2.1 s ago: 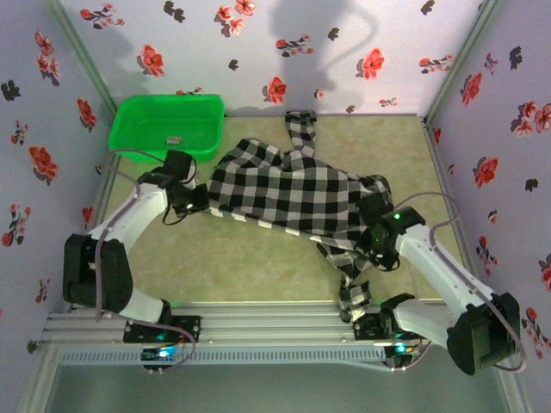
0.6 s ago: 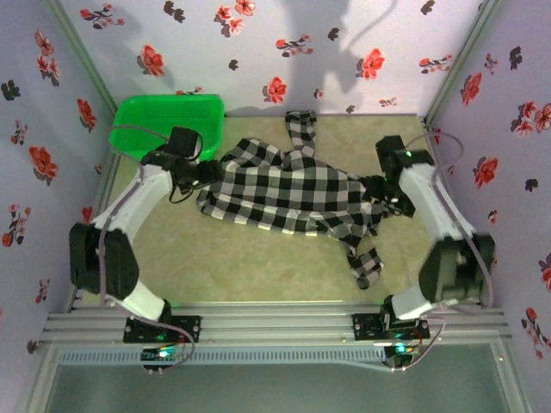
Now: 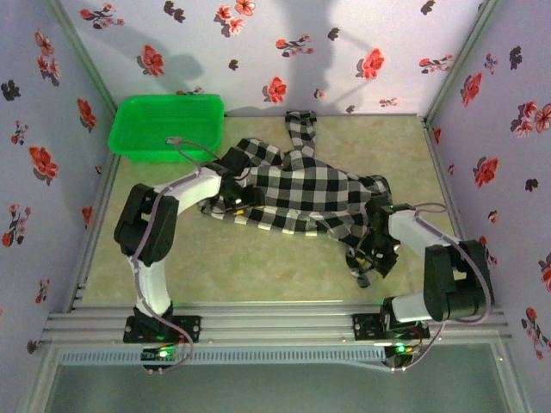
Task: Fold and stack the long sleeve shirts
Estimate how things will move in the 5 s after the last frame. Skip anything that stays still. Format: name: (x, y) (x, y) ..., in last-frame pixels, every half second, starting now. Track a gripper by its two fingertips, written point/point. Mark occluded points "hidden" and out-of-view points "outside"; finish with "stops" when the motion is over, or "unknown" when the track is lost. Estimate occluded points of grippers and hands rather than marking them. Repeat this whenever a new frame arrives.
black and white checkered shirt: (298, 194) (295, 189) (295, 188) (294, 186) (294, 188) (294, 188) (294, 190) (295, 198) (292, 201) stops
robot's left gripper: (246, 210)/(261, 205) (228, 207)/(244, 200) (228, 207)/(246, 199) (231, 209)/(248, 200) (227, 204)/(246, 194) (217, 210)/(236, 201) (213, 214)/(231, 204) (212, 225)/(229, 213) (211, 212)/(231, 199) (207, 211)/(228, 198) (205, 212)/(227, 200)
robot's right gripper: (364, 263)/(377, 273) (389, 222)/(390, 223) (368, 148)/(369, 148) (331, 133)/(332, 133) (345, 147)/(365, 152) (347, 203)/(361, 206) (356, 213)/(357, 214) (369, 245)/(371, 246) (361, 156)/(380, 166) (328, 153)/(344, 158) (318, 160)/(331, 163)

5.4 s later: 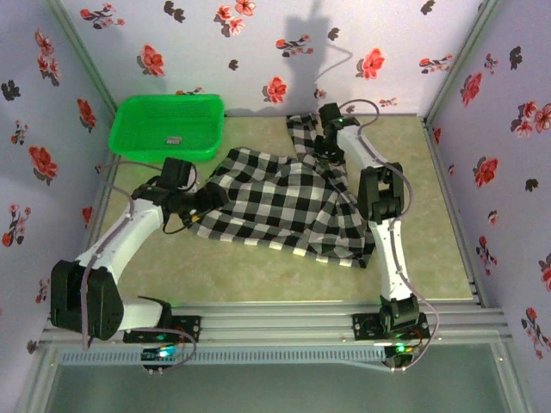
robot's left gripper: (203, 213)/(225, 201) (202, 213)/(224, 201) (205, 211)/(226, 199) (207, 209)/(227, 196) (193, 203)/(211, 187) (191, 207)/(209, 191) (198, 219)/(218, 206) (213, 229)/(231, 226) (221, 226)/(236, 225) (232, 225)/(236, 225) (228, 216)/(230, 216)
robot's right gripper: (318, 157)/(327, 159) (320, 159)/(320, 159) (331, 122)/(331, 122) (316, 130)/(317, 131) (265, 170)/(266, 171) (237, 206)/(244, 211) (267, 187)/(287, 200) (323, 233)/(341, 239) (322, 235)/(341, 242) (322, 233)/(341, 241) (322, 224)/(350, 237)

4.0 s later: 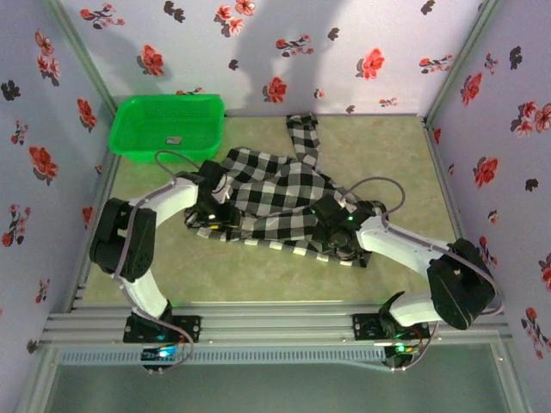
robot's left gripper: (221, 226)/(236, 225) (232, 225)/(236, 225) (228, 216)/(230, 216) (217, 208)/(219, 209) (214, 206)/(217, 207) (213, 206)/(215, 206) (206, 205)/(208, 205) (203, 208)/(206, 209) (198, 202)/(215, 206) (218, 191)/(235, 191) (213, 223)/(226, 222)
robot's right gripper: (322, 235)/(341, 242) (322, 233)/(341, 241) (322, 224)/(350, 237) (327, 226)/(346, 234) (330, 233)/(338, 237) (339, 247)/(345, 250) (340, 248)/(347, 251) (340, 250)/(346, 253) (341, 251)/(346, 254) (342, 232)/(351, 237) (333, 244)/(338, 247)

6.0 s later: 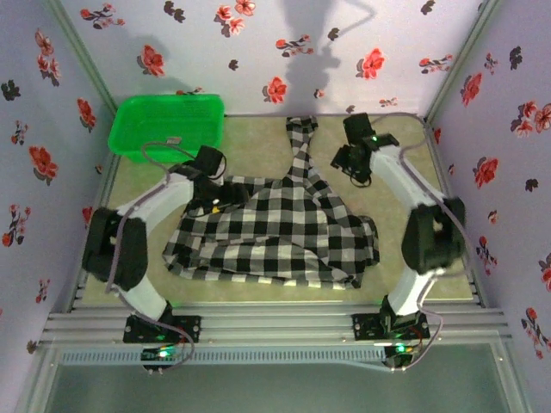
black and white checkered shirt: (278, 228) (278, 228) (278, 228) (279, 228) (280, 226) (285, 223) (286, 223) (287, 225) (296, 233) stops
robot's left gripper: (222, 207)/(244, 200) (215, 226)/(236, 219) (214, 226)/(235, 219) (214, 226)/(235, 219) (213, 227)/(233, 219) (217, 218)/(238, 208) (207, 204)/(228, 194) (205, 229)/(226, 218) (206, 241)/(230, 229) (206, 182)/(225, 183) (213, 187)/(225, 189)
robot's right gripper: (339, 166)/(355, 175) (316, 166)/(329, 169) (314, 168)/(324, 171) (315, 172)/(316, 173) (334, 165)/(335, 165) (341, 162)/(346, 164) (349, 165)/(367, 174) (352, 229)/(366, 240) (371, 235)/(389, 245) (355, 185)/(383, 196) (345, 182)/(373, 191)

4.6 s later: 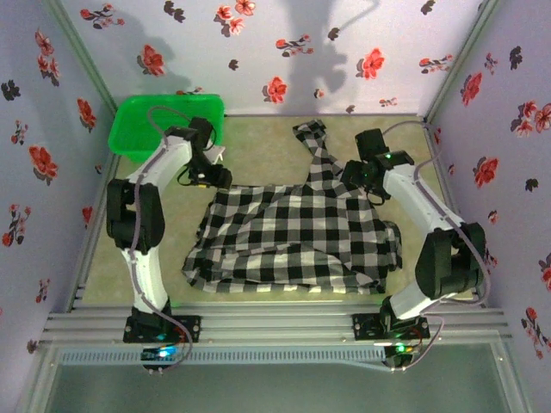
robot's left gripper: (209, 186)/(226, 188) (213, 187)/(224, 189) (213, 185)/(223, 187) (217, 187)/(226, 188) (224, 190)/(225, 191) (225, 187)/(225, 187) stops
robot's right gripper: (351, 179)/(379, 190) (345, 182)/(372, 191) (344, 183)/(370, 191) (343, 183)/(369, 191) (349, 156)/(373, 164) (342, 164)/(356, 168) (338, 157)/(348, 160) (335, 159)/(343, 162) (334, 160)/(341, 162) (333, 162)/(340, 163) (336, 165)/(337, 165)

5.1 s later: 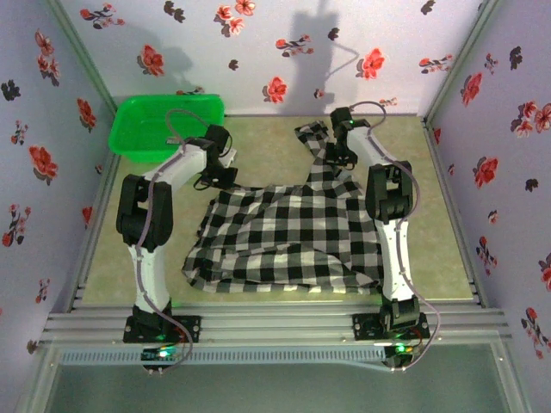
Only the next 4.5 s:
black and white checkered shirt: (296, 233) (296, 234) (296, 235) (296, 237) (295, 242) (294, 248) stops
robot's left gripper: (227, 187)/(227, 187) (224, 179)/(224, 179) (217, 186)/(217, 186) (212, 190)/(212, 190) (208, 195)/(208, 195) (204, 215)/(204, 215) (203, 226)/(206, 227) (189, 220)/(214, 217) (234, 208)/(255, 201) (230, 227)/(250, 220)
robot's right gripper: (336, 164)/(337, 165) (340, 150)/(341, 150) (344, 163)/(345, 163) (352, 176)/(353, 176) (359, 195)/(359, 195) (362, 215)/(362, 216) (360, 228)/(361, 228) (353, 221)/(375, 233) (359, 164)/(380, 174) (352, 181)/(368, 189)

